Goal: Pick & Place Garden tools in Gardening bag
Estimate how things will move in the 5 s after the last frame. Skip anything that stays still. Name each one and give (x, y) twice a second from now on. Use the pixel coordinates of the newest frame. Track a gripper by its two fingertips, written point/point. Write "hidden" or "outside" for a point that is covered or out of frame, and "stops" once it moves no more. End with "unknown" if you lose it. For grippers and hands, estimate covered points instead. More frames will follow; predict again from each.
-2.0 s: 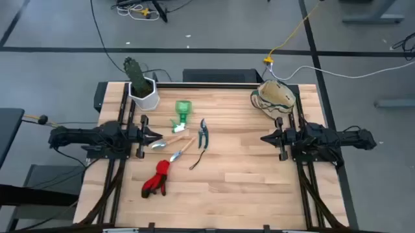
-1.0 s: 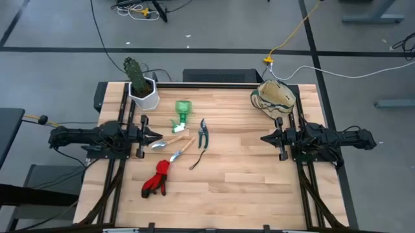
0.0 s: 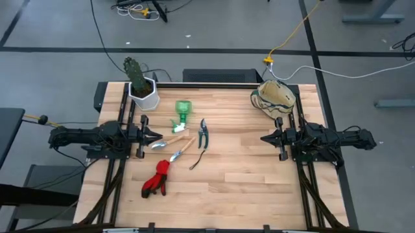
robot's left gripper: (163, 136)/(163, 138) (163, 136)/(163, 138) (163, 136)/(163, 138) (163, 136)/(163, 138) (163, 136)/(163, 138) (163, 135)/(163, 137) (162, 134)/(162, 135) (155, 126)/(155, 128) (162, 122)/(162, 124) (174, 112)/(175, 114) (185, 111)/(185, 112)

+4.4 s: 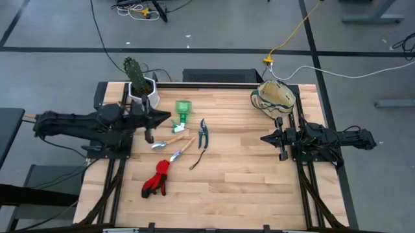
robot's left gripper: (172, 113)/(172, 115) (183, 112)/(183, 113) (188, 105)/(188, 106) (186, 102)/(187, 104) (181, 110)/(182, 111) (177, 114)/(177, 115) (182, 118)/(183, 119) (186, 122)/(187, 123) (184, 121)/(187, 122) (180, 118)/(188, 121) (178, 114)/(187, 118)

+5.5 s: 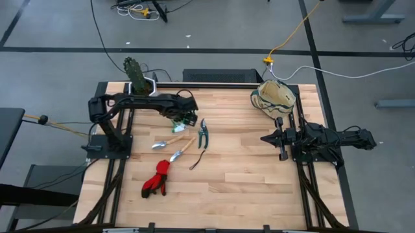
green spray bottle: (182, 115) (182, 115) (182, 115) (182, 114) (182, 114) (183, 110) (189, 100) (199, 91) (207, 81) (210, 78) (210, 79)
robot's left gripper: (177, 117)/(186, 120) (179, 119)/(187, 122) (179, 120)/(187, 122) (180, 120)/(186, 122) (181, 120)/(186, 122) (182, 117)/(187, 119) (188, 106)/(193, 108) (198, 100)/(202, 103) (212, 92)/(214, 95) (216, 90)/(217, 93) (217, 93)/(218, 96)

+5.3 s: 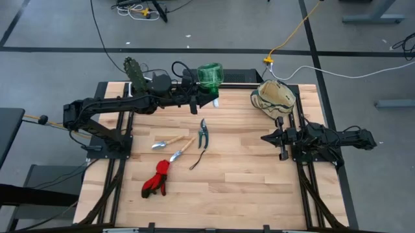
green spray bottle: (211, 79) (211, 78) (209, 76) (209, 76) (208, 74) (205, 68) (203, 65) stops
robot's left gripper: (217, 92)/(218, 95) (217, 91)/(218, 94) (217, 89)/(218, 93) (217, 89)/(218, 92) (217, 87)/(217, 90) (215, 79)/(215, 82) (214, 77)/(215, 80) stops
robot's right gripper: (262, 138)/(262, 138) (265, 124)/(265, 124) (268, 120)/(268, 120) (266, 114)/(266, 114) (254, 107)/(254, 107) (242, 103)/(242, 102) (233, 101)/(239, 92) (219, 98)/(229, 86) (210, 93)/(220, 82) (211, 91)/(221, 81) (211, 91)/(218, 84)

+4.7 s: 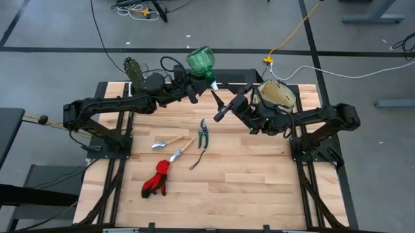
green spray bottle: (202, 63) (202, 63) (202, 63) (201, 64) (199, 65) (200, 64) (208, 60) (221, 52) (238, 45) (260, 36) (273, 31)
robot's right gripper: (211, 90)/(220, 82) (211, 91)/(217, 84) (213, 89)/(217, 85) (214, 88)/(216, 85) (214, 88)/(216, 85) (214, 87)/(216, 86) (217, 85)/(219, 83) (226, 79)/(229, 78) (248, 66)/(251, 65) (276, 61)/(279, 60) (278, 58)/(281, 57)

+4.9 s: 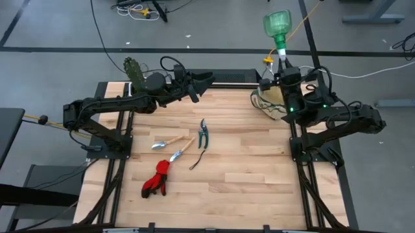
green spray bottle: (278, 30) (253, 37) (231, 49) (221, 64) (240, 59) (248, 64) (248, 74) (252, 76) (258, 78) (265, 79) (269, 80)
robot's left gripper: (212, 74)/(215, 78) (213, 75)/(215, 79) (213, 75)/(215, 79) (214, 76)/(215, 81) (210, 75)/(211, 80) (206, 74)/(206, 79) (206, 75)/(206, 81) stops
robot's right gripper: (280, 59)/(283, 58) (262, 59)/(265, 57) (244, 74)/(246, 72) (237, 86)/(238, 84) (256, 80)/(257, 78) (264, 83)/(265, 81) (261, 95)/(263, 94) (274, 89)/(276, 87) (283, 85)/(284, 84) (284, 88)/(285, 86) (287, 92)/(288, 91)

